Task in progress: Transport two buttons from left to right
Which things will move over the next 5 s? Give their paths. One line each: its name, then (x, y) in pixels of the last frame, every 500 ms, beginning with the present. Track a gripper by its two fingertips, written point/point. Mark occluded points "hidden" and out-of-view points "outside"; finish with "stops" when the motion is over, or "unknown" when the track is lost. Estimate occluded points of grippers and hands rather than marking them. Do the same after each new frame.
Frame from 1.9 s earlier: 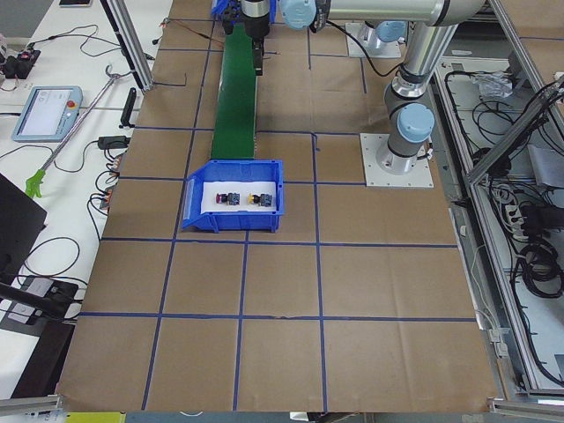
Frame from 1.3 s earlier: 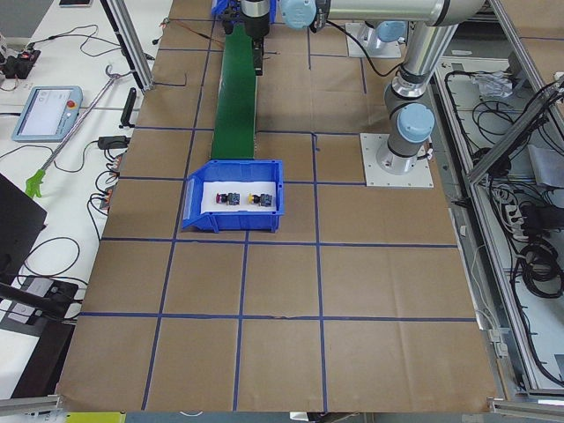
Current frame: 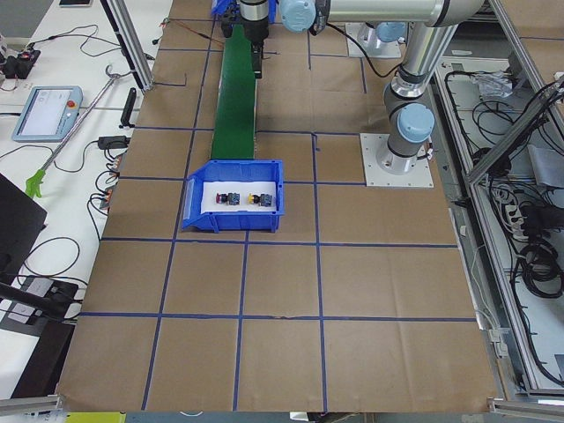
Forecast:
yellow push button: (260, 200) (260, 200) (260, 200) (260, 200) (260, 200) (260, 200) (260, 200) (260, 200) (254, 193) (248, 185) (237, 160)
robot's left gripper: (259, 78)/(260, 60) (255, 102)/(256, 82) (262, 152)/(261, 128) (266, 182)/(265, 158) (263, 196)/(263, 172) (263, 204)/(264, 182) (263, 209)/(265, 188) (263, 209)/(264, 190) (261, 206)/(261, 197) (251, 195)/(252, 185) (245, 174)/(246, 164)

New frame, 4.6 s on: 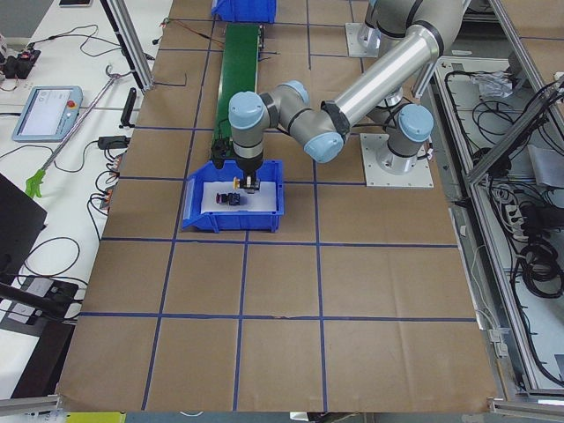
yellow push button: (247, 184) (235, 155) (224, 126) (221, 113) (227, 119) (231, 128) (233, 130) (233, 126) (234, 122) (234, 117) hidden
robot's left gripper: (251, 191)/(251, 181) (242, 169)/(243, 159) (224, 132)/(225, 123) (227, 118)/(227, 110) (231, 126)/(231, 118) (235, 135)/(236, 127) (235, 137)/(235, 125) (227, 127)/(228, 109) (235, 102)/(235, 83) (232, 122)/(234, 101) (235, 157)/(237, 134)

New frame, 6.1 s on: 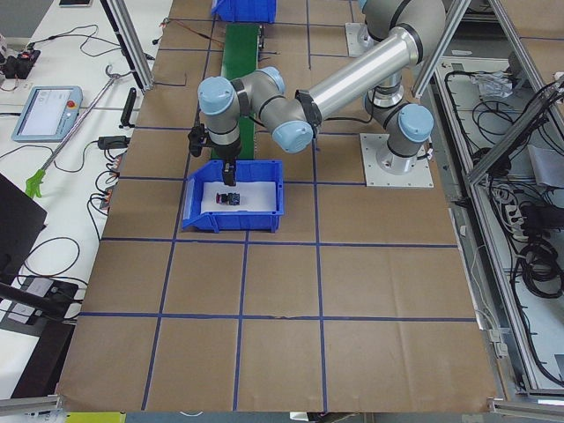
yellow push button: hidden hidden (235, 96) (236, 93) (236, 89) (236, 85) (236, 82) hidden hidden hidden hidden
red push button: (228, 198) (228, 198) (228, 198) (227, 199) (226, 199) (225, 196) (225, 182) (230, 163) (232, 146) (232, 129) (232, 124)
robot's left gripper: (233, 184)/(235, 160) (234, 197)/(236, 175) (233, 207)/(235, 185) (233, 209)/(235, 188) (233, 206)/(234, 193) (229, 203)/(230, 194) (231, 188)/(232, 178) (238, 167)/(239, 157) (235, 142)/(236, 133) (236, 124)/(237, 116) (238, 132)/(239, 124)

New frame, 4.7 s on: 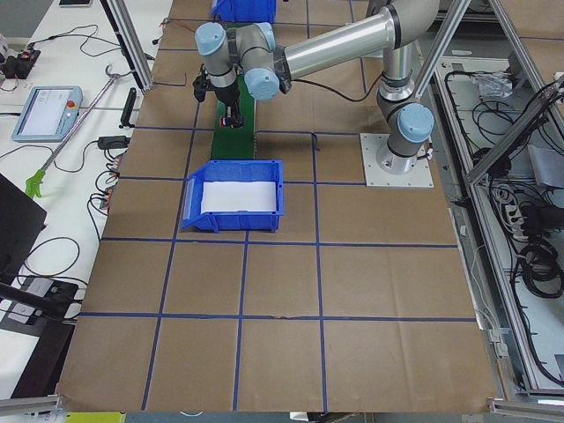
red push button: (232, 122) (233, 127) (234, 132) (235, 133) (235, 129) (235, 125) (236, 120) (236, 116) (236, 111) (237, 107) (237, 103)
robot's left gripper: (238, 127)/(238, 118) (238, 138)/(239, 130) (240, 142)/(240, 134) (234, 137)/(235, 118) (243, 109)/(243, 90) (254, 84)/(254, 66) (256, 83)/(256, 65) stops
robot's right gripper: (285, 1)/outside (285, 1)/outside (285, 1)/outside (284, 1)/outside (268, 8)/outside (249, 19)/(250, 7) (238, 26)/(240, 14) (239, 39)/(241, 27) (240, 46)/(242, 35) (240, 46)/(242, 38) (236, 31)/(237, 26)

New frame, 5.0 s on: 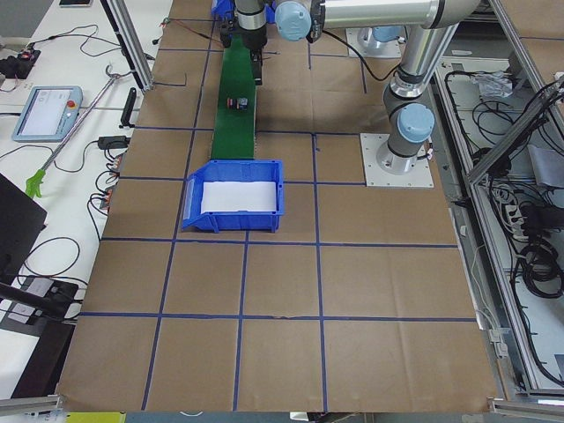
red push button: (237, 103) (238, 99) (238, 95) (238, 92) (238, 88) (239, 84) (239, 80) (239, 77) (240, 73) (240, 70) (240, 67)
robot's right gripper: (236, 30)/(237, 25) outside outside outside (263, 0)/outside (264, 4)/outside (263, 2)/outside outside outside outside outside

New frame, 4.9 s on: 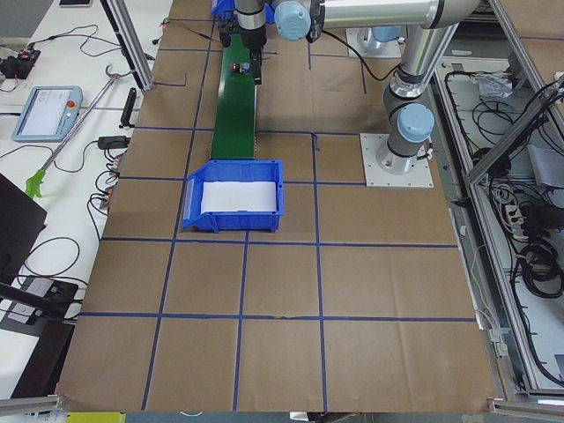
red push button: (240, 68) (240, 65) (241, 62) (241, 58) (241, 55) (241, 52) (242, 50) (242, 47) (242, 45) hidden hidden
robot's right gripper: outside outside (246, 7)/outside (238, 21)/(240, 11) (237, 27)/(240, 17) (240, 32)/(243, 22) (240, 39)/(243, 29) (239, 46)/(242, 36) (242, 49)/(244, 41) (242, 34)/(243, 28) outside

